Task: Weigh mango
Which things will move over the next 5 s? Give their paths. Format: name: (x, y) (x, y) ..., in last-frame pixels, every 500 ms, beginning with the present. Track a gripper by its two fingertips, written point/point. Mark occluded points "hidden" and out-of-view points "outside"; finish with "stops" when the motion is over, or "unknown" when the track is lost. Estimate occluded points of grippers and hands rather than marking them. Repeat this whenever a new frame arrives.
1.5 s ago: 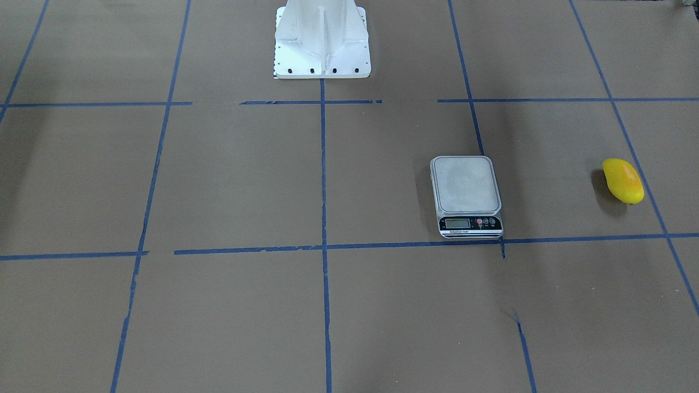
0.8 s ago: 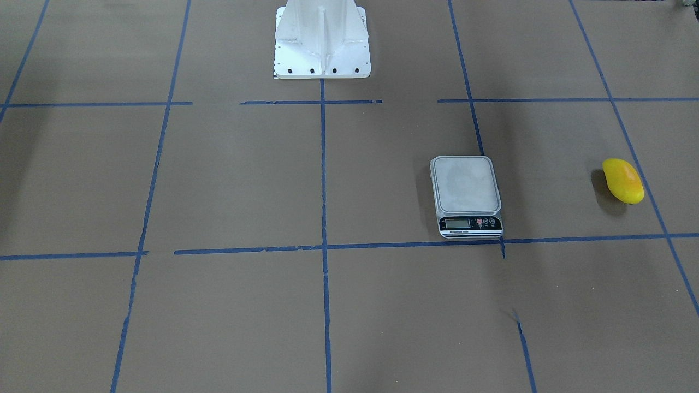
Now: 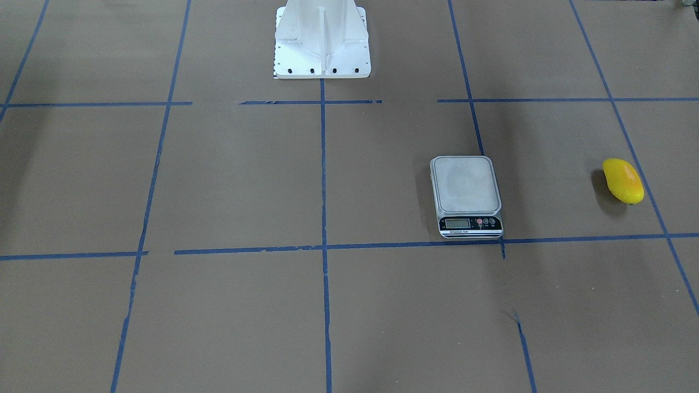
yellow mango: (624, 181) (624, 181) (624, 181) (624, 181) (624, 181) (621, 180) (612, 177) (604, 173) (577, 175) (524, 183) (493, 183)
robot's left gripper: outside outside outside/(668, 173) (662, 177)/(632, 180) (654, 182)/(623, 185) (651, 184)/(620, 187) (637, 182)/(606, 184) (620, 182)/(600, 183) (586, 176)/(565, 175) (527, 188)/(504, 186) (498, 188)/(475, 186)

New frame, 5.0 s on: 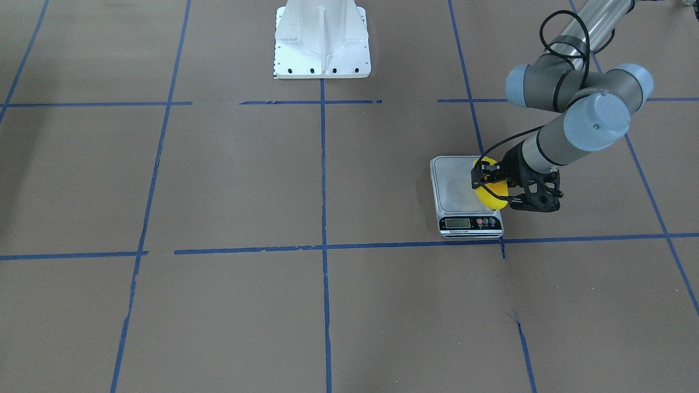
yellow mango: (490, 183) (485, 182) (480, 181) stops
robot's left gripper: (497, 188)/(473, 185) (485, 182)/(462, 181) (483, 183)/(461, 181) (482, 184)/(459, 182) (491, 182)/(456, 178) (561, 185)/(525, 180) (688, 176)/(649, 171) outside outside outside outside

